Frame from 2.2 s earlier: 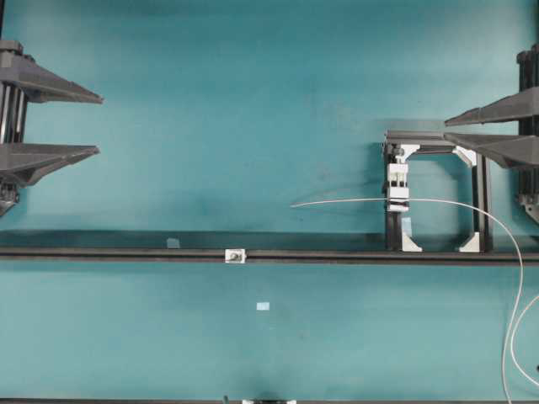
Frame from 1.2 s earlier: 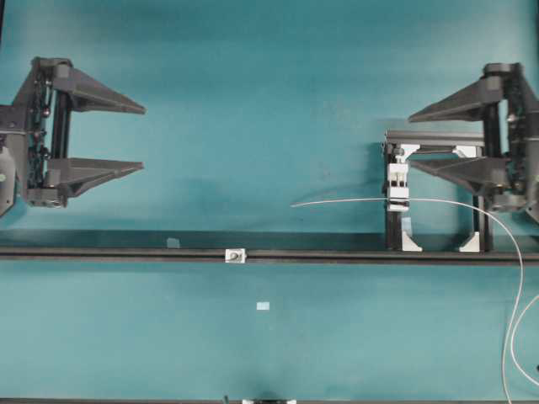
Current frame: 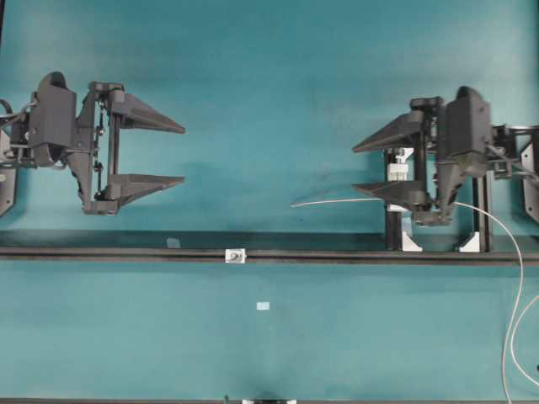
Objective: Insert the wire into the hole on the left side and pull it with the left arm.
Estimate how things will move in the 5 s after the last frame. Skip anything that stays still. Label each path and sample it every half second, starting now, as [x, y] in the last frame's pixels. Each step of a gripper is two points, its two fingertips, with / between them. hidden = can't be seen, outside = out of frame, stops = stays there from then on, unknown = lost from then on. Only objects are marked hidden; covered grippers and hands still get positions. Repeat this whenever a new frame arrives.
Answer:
right gripper: [352, 150]/[351, 186] [337, 164]/[337, 198] [328, 175]/[327, 208] [325, 180]/[323, 213] [321, 181]/[320, 214] [321, 181]/[319, 213] [320, 191]/[319, 207] [320, 198]/[320, 201] [322, 194]/[322, 198] [323, 186]/[323, 190] [329, 188]/[329, 191]

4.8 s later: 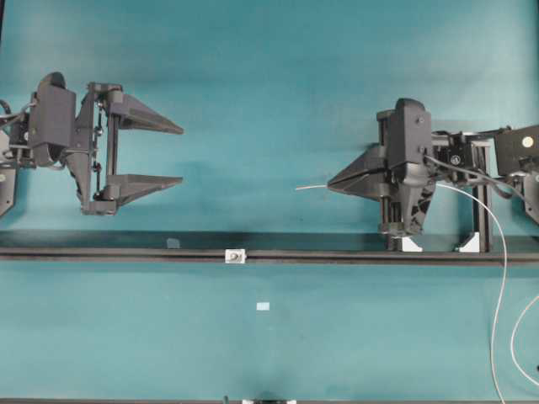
thin white wire: [478, 200] [484, 203] [488, 218] [472, 242] [460, 251] [456, 255] [451, 253] [447, 253] [445, 253] [441, 253] [436, 252]
left gripper: [184, 131]/[183, 179] [182, 135]/[181, 183] [191, 170]/[185, 217] [198, 190]/[191, 235] [201, 211]/[193, 255] [205, 220]/[196, 261] stops
right gripper: [327, 183]/[327, 188] [333, 193]/[333, 196] [332, 224]/[332, 229] [320, 239]/[320, 244] [306, 250]/[306, 254] [301, 255]/[301, 258] [296, 253]/[296, 257] [291, 254]/[291, 257] [288, 254]/[288, 258] [284, 255]/[284, 259] [278, 255]/[278, 259]

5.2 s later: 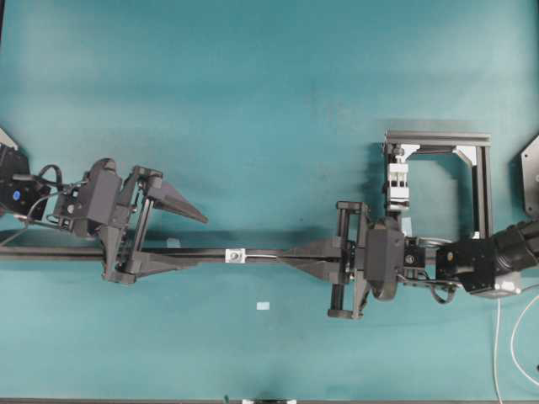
thin white wire: [435, 252] [432, 252] [427, 252] [424, 252] [418, 252] [414, 252] [410, 252] stops
left gripper: [207, 221]/[198, 263] [207, 221]/[198, 263] [209, 222]/[200, 263] [212, 221]/[203, 263] [213, 220]/[204, 261] [214, 220]/[205, 261] [219, 221]/[211, 263] [225, 228]/[219, 263] [224, 240]/[222, 257] [225, 248]/[224, 253] [223, 247]/[222, 252]
right gripper: [276, 255]/[276, 258] [273, 256]/[273, 260] [266, 256]/[266, 260] [262, 256]/[262, 259] [255, 256]/[255, 260] [250, 256]/[250, 259] [247, 255]/[247, 259] stops

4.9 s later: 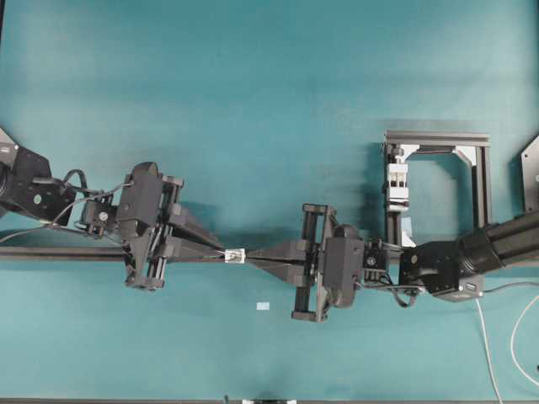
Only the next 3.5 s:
thin white wire: [408, 252] [398, 252] [368, 265] [339, 277] [337, 275] [332, 282] stops
left gripper: [225, 248]/[224, 253] [214, 242]/[213, 247] [186, 241]/[186, 245] [158, 240]/[158, 244] [158, 241]/[158, 245] [159, 235]/[153, 253] [157, 223]/[152, 256] [158, 214]/[147, 253]
right gripper: [246, 255]/[246, 259] [256, 233]/[253, 274] [258, 232]/[255, 274] [260, 231]/[257, 274] [260, 231]/[257, 274] [260, 231]/[257, 274] [260, 231]/[257, 274] [271, 223]/[267, 267]

